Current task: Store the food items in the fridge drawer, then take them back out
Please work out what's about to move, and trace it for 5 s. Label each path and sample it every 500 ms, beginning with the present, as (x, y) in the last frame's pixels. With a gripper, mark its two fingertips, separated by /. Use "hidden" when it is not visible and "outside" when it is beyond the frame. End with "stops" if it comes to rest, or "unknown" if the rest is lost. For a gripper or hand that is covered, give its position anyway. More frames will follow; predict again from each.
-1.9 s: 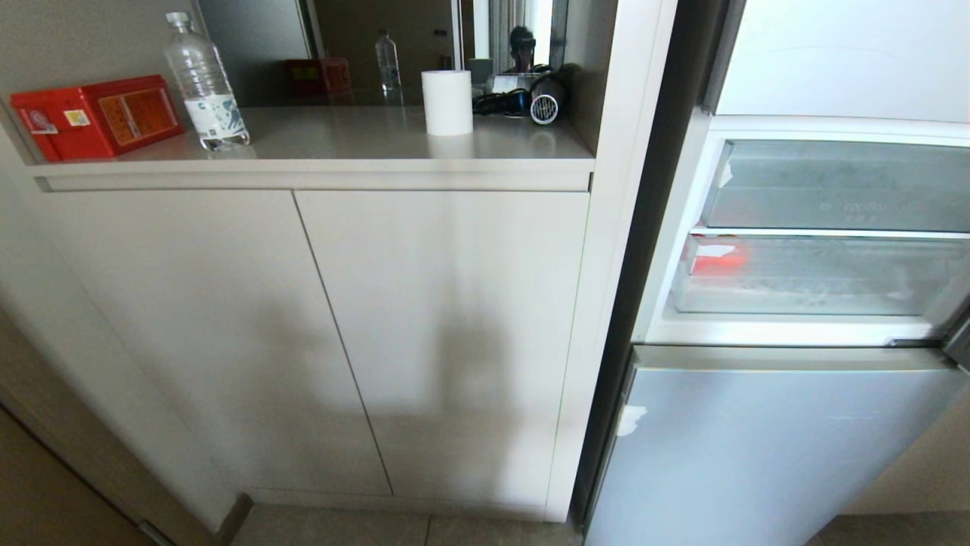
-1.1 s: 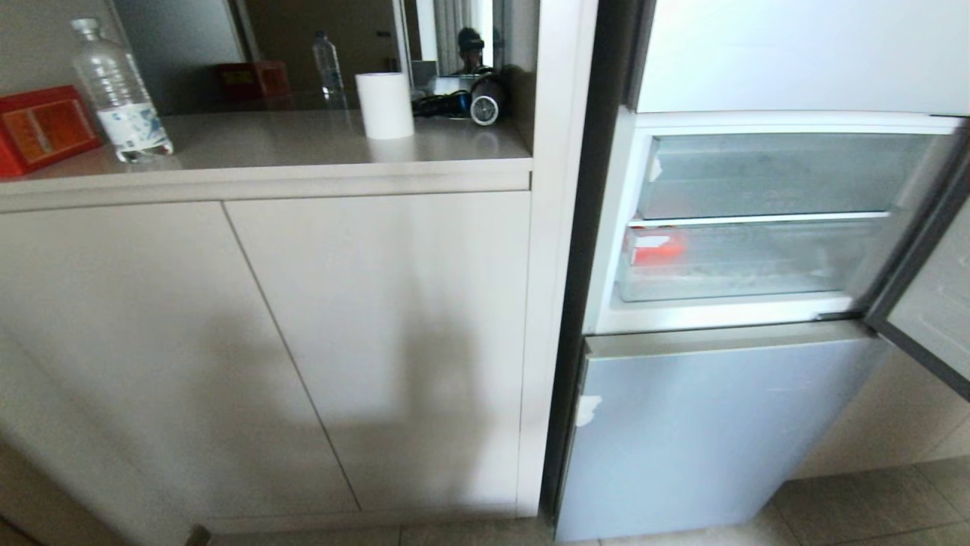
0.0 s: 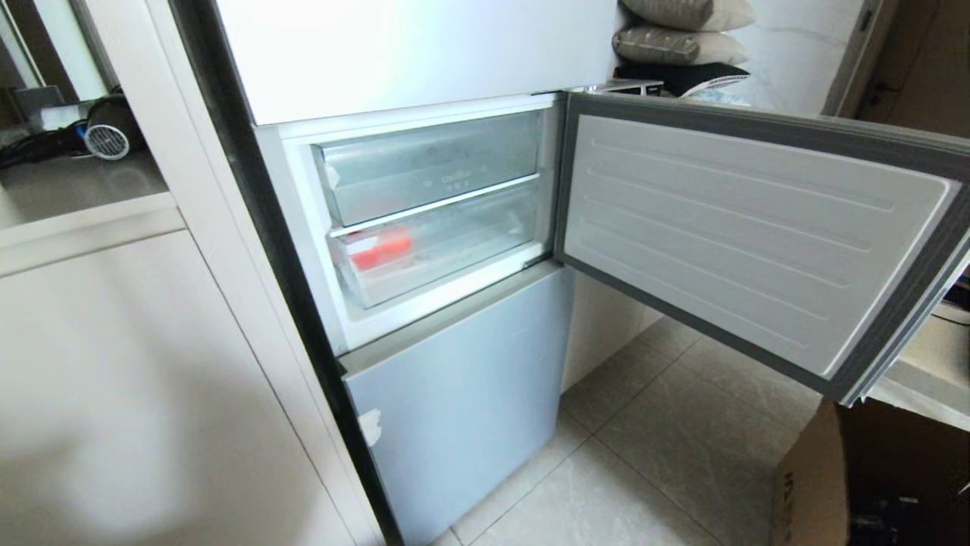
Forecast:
robot's right gripper: outside outside outside outside outside outside outside (923, 187)/(923, 188) outside outside outside

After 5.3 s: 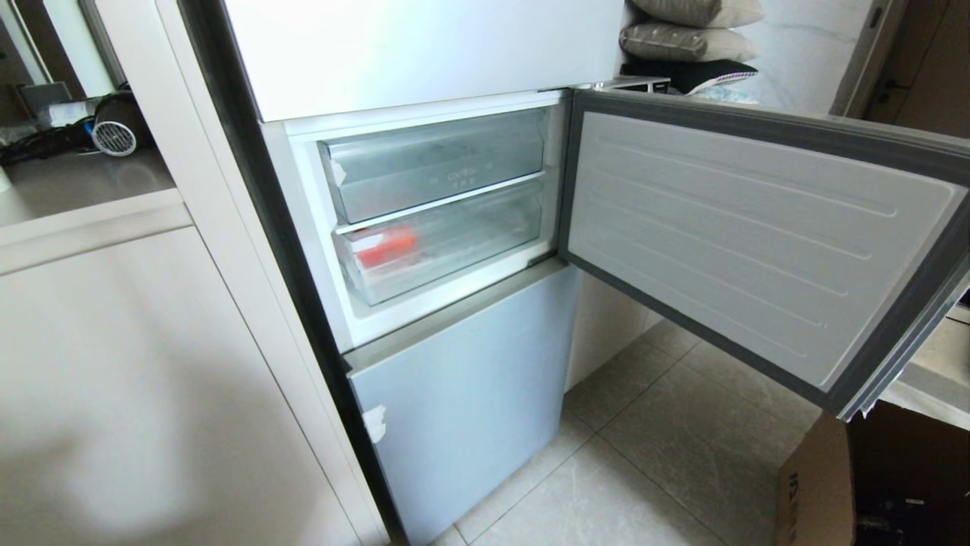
silver middle fridge door: (770, 237) (769, 247) (756, 259) (714, 269) (633, 270) (565, 257) (496, 245) (453, 231) (446, 221) stops
robot's right gripper: outside outside (913, 248)/(913, 248) (786, 242)/(787, 242) (676, 221)/(676, 222) (562, 217)/(563, 217) (503, 211)/(504, 211) (477, 234)/(478, 234) (475, 242)/(476, 242) (501, 242)/(502, 242) (760, 319)/(761, 318)

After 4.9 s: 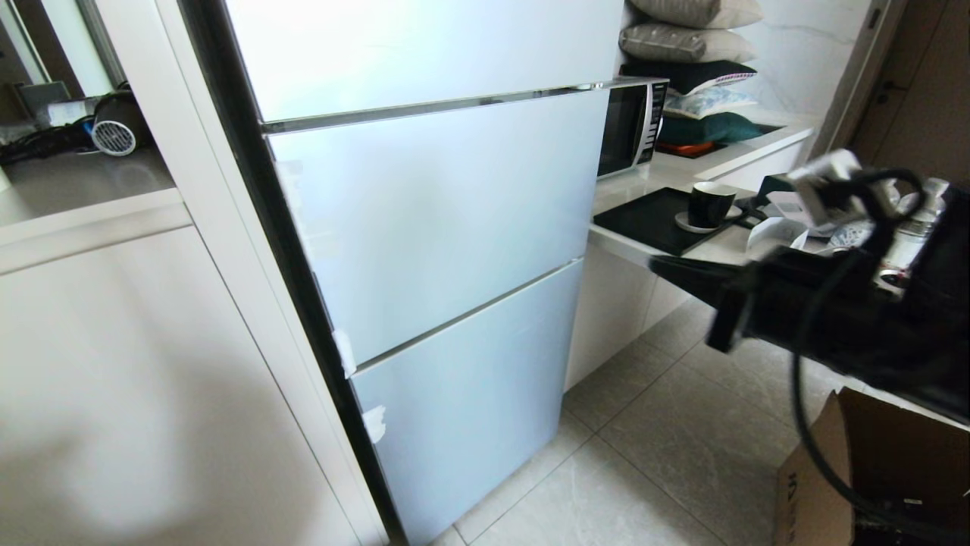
robot's left gripper: outside outside outside outside outside outside (70, 374)/(74, 374) (185, 231)/(189, 231) (231, 216)/(234, 216) (254, 205)/(257, 204) (269, 194)/(271, 194)
robot's right gripper: (658, 261)/(659, 261) (946, 510)/(947, 509) outside outside stops

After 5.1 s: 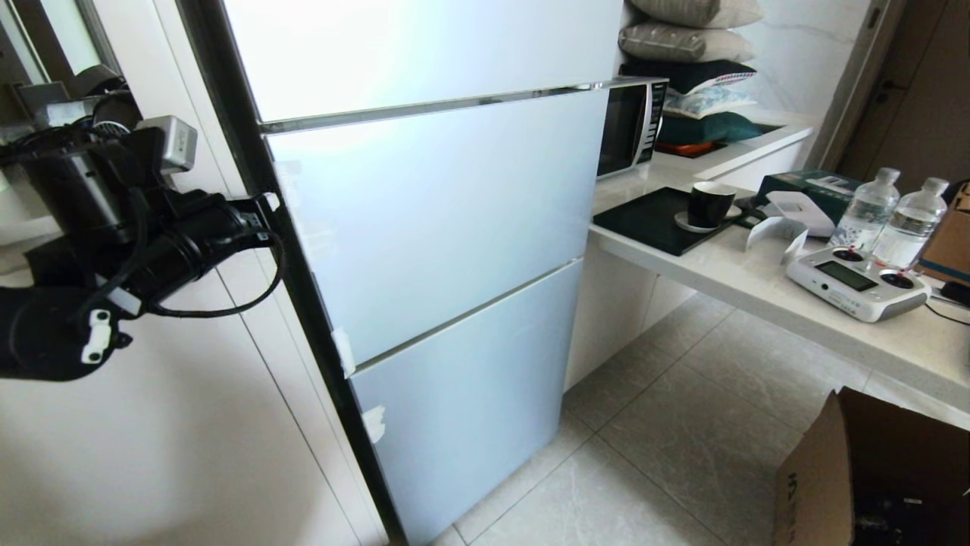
silver middle fridge door: (446, 221) (448, 223) (449, 225) (452, 229) (469, 241) (541, 258) (721, 271) (768, 246) (768, 229) (768, 234) (768, 238)
robot's left gripper: (274, 195)/(277, 195) (298, 197)/(301, 198) (314, 203)/(316, 203) (321, 208)/(323, 208) (347, 219)/(350, 220) (361, 261)/(364, 262) (191, 257)/(195, 257) outside outside outside outside

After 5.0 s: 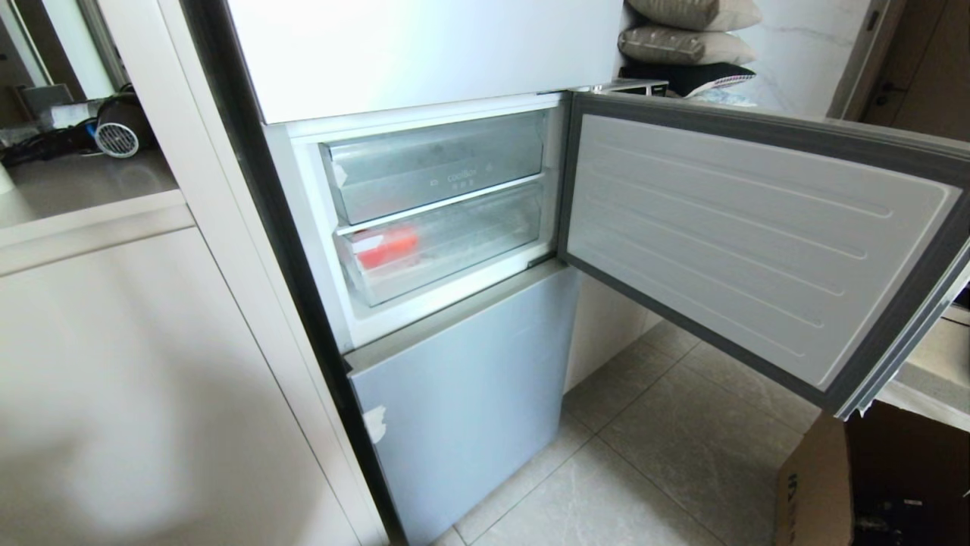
silver middle fridge door: (768, 238) (780, 241) (864, 255) (894, 250) hidden hidden hidden hidden hidden hidden hidden
clear plastic fridge drawer: (447, 240) (462, 240) (594, 238) (744, 262) (836, 281) (843, 283) stops
robot's right gripper: outside outside outside outside outside outside (828, 333)/(881, 338) (749, 297)/(810, 300) (731, 290)/(794, 293) (725, 278)/(788, 282) (724, 270)/(787, 274)

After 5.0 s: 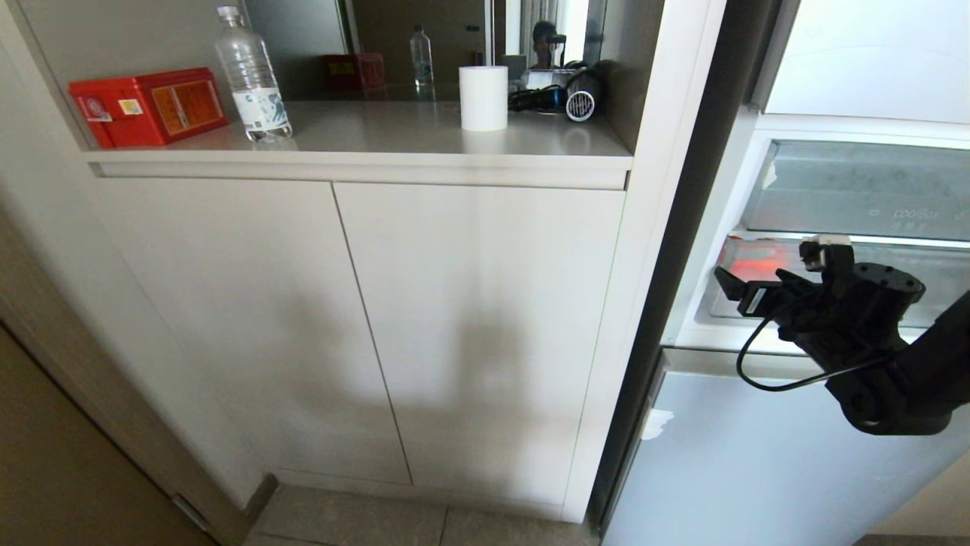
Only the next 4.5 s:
clear plastic fridge drawer: (846, 284) (846, 284) (846, 284) (846, 284) (846, 284) (846, 284) (849, 287) (853, 294) (857, 301) (861, 306)
robot's right gripper: (724, 270)/(787, 274) (723, 265)/(786, 268) (720, 267)/(782, 271) (719, 267)/(782, 270) (714, 263)/(769, 265) (739, 264)/(742, 265) (741, 270)/(742, 270) (768, 306)/(770, 306) (785, 333)/(832, 339) (863, 263)/(937, 276)

